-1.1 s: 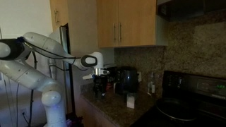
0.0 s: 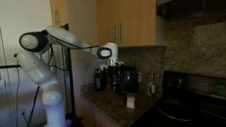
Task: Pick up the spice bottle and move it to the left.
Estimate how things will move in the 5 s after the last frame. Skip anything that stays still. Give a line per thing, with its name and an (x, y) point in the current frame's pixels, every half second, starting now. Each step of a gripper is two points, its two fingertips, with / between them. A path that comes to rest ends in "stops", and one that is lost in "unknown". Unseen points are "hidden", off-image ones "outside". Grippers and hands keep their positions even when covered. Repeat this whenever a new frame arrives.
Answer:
small dark spice bottle: (126, 97) (126, 97) (126, 97) (126, 97) (126, 97) (126, 97) (125, 97) (117, 93) (104, 90) (98, 88) (94, 87)
gripper: (115, 86)/(112, 83) (117, 84)/(117, 79) (120, 84)/(122, 79) (124, 87)/(127, 82) (124, 88)/(127, 83) (125, 91)/(127, 87) (126, 91)/(127, 88) (118, 89)/(119, 87) (105, 85)/(104, 82) (100, 86)/(99, 83) (91, 82)/(89, 80)

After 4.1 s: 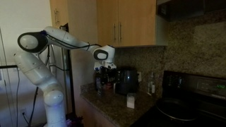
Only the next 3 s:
small dark spice bottle: (101, 89) (97, 88) (93, 86) (89, 85) (90, 87) stops
gripper: (103, 85)/(103, 82) (96, 85)/(95, 83) (91, 82)/(89, 80) (90, 81)/(88, 80) (92, 84)/(90, 83) (92, 84)/(90, 83) (91, 84)/(88, 82)

